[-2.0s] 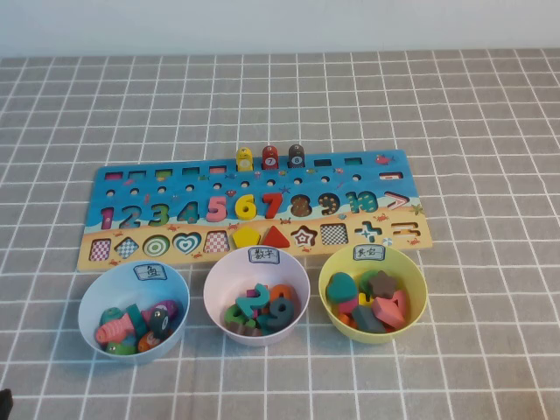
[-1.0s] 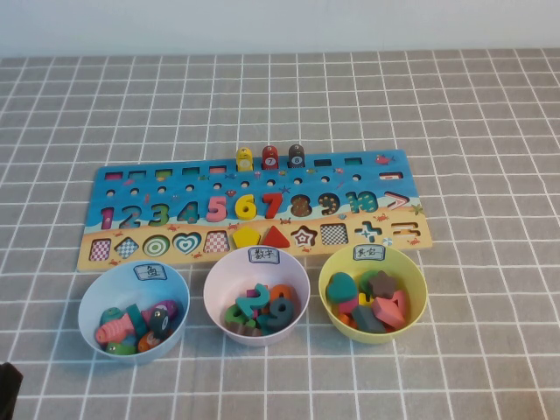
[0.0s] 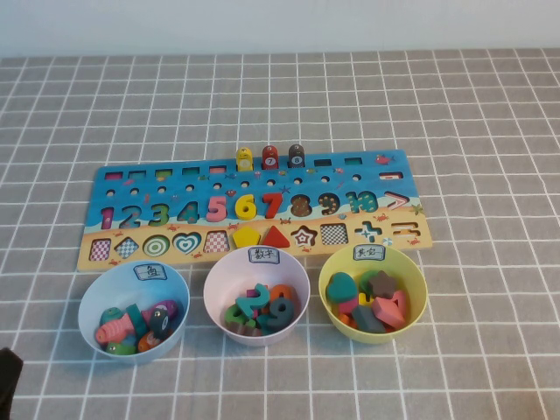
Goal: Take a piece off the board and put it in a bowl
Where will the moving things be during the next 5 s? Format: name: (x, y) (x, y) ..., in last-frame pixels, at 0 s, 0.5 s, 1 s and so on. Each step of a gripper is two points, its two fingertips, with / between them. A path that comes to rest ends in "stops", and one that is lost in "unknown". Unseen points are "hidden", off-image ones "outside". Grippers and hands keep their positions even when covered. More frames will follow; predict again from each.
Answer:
pink number 5 piece: (216, 208) (216, 208) (216, 208) (216, 208) (216, 208) (216, 208) (216, 208) (216, 208) (215, 209) (211, 200) (205, 180)
robot's left gripper: (13, 362)/(13, 362) (45, 296)/(45, 296) (119, 208)/(119, 208) (211, 194)/(211, 194) (201, 192)/(229, 195) (203, 198)/(233, 199) (208, 199)/(237, 200) (209, 206)/(238, 207) (217, 207)/(232, 208) (215, 201)/(230, 201) (212, 158)/(227, 160)

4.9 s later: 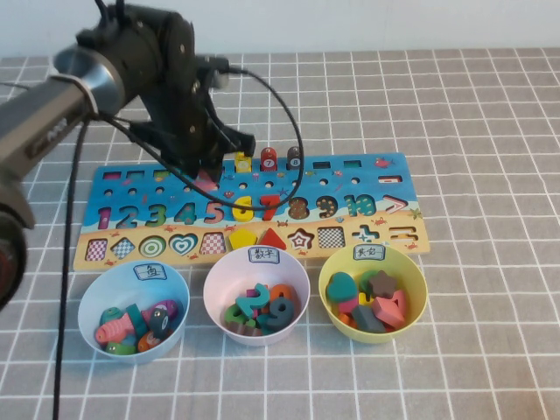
pink number 5 piece: (205, 180) hidden (207, 266) (262, 309) (256, 291) hidden hidden (246, 303) stops
robot's left gripper: (210, 174)/(225, 175) (237, 163)/(254, 168) (203, 269)/(219, 275) (259, 314)/(273, 324) (254, 296)/(269, 302) (251, 294)/(266, 299) (245, 292)/(273, 302) (229, 252)/(251, 259) (152, 297)/(153, 297) (113, 322)/(113, 322) (64, 310)/(64, 310)

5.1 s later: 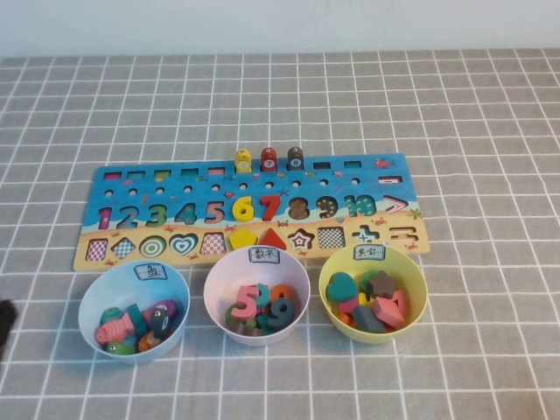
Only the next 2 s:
robot's left gripper: (25, 310)/(25, 310) outside outside stops

